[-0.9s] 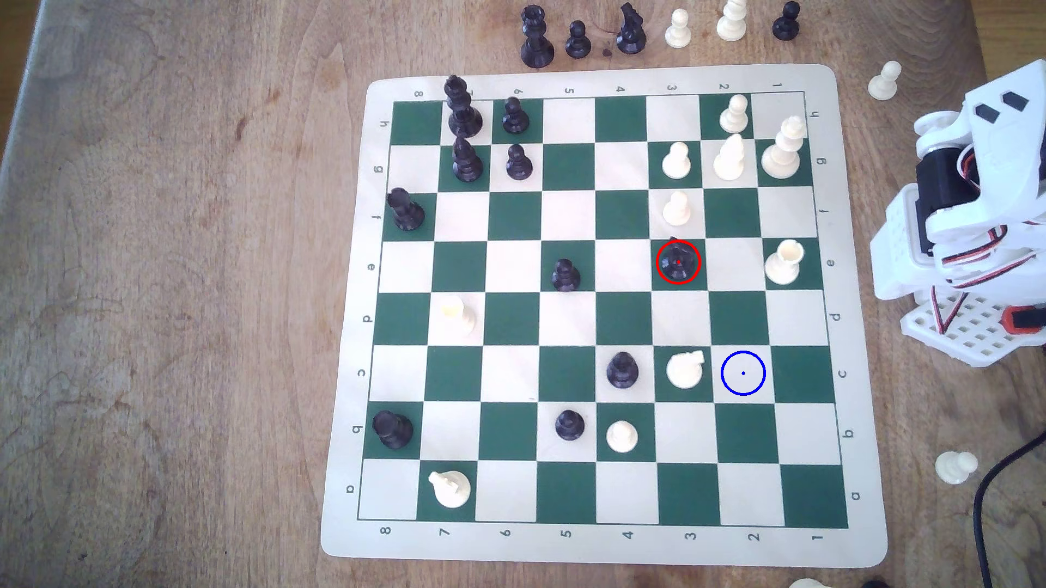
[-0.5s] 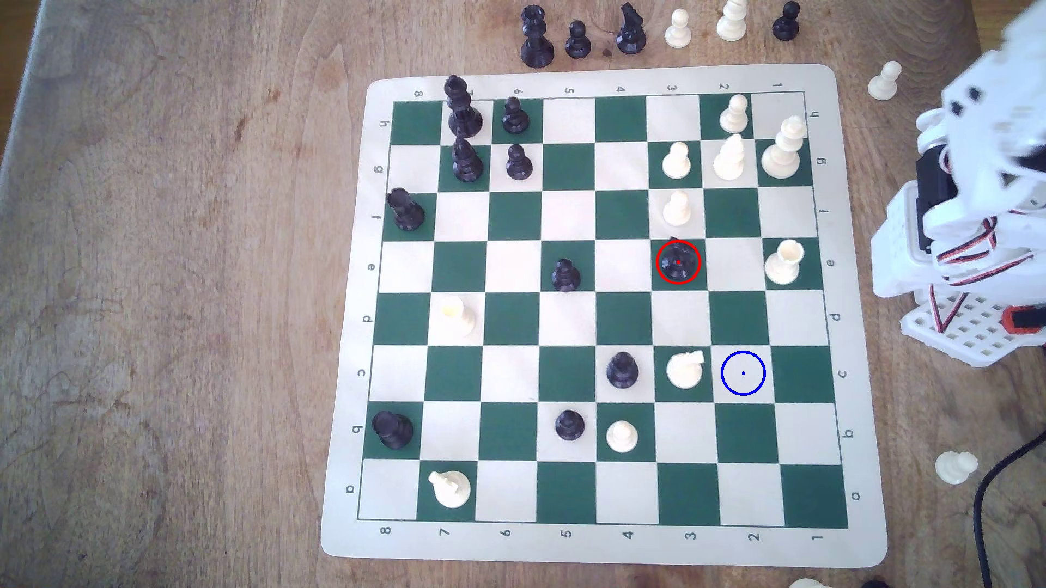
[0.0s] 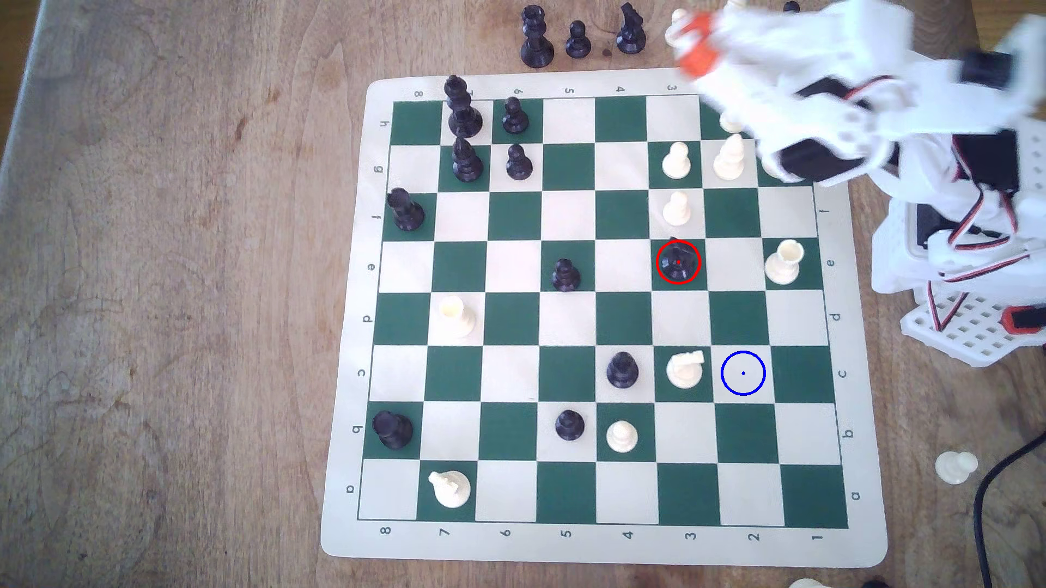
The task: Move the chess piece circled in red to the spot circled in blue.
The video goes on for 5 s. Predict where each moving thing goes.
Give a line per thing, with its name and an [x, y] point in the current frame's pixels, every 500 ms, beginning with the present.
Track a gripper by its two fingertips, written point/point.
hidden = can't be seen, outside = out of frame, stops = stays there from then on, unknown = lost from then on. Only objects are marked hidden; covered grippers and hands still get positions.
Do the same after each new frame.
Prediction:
black chess knight: [677, 261] [677, 261] [677, 261] [677, 261] [677, 261] [677, 261] [678, 260] [685, 251] [748, 337] [757, 363] [750, 369]
gripper: [677, 67]/[677, 66] [694, 175]/[694, 174] [711, 219]/[713, 199] [692, 235]/[695, 208] [676, 245]/[679, 222] [673, 260]/[674, 238] [671, 263]/[672, 249] [670, 254]/[670, 250] [766, 347]/[764, 342] [770, 400]/[767, 395] [759, 389]/[757, 385]

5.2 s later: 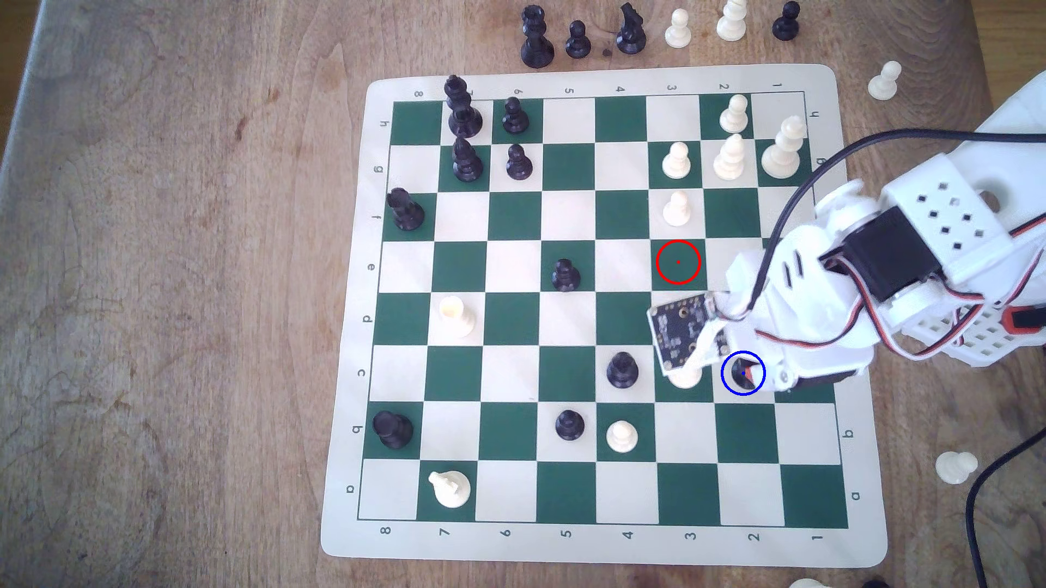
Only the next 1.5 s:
gripper: [756, 385]/[753, 380] [746, 388]/[743, 383] [743, 389]/[741, 384] [749, 387]/[735, 360]

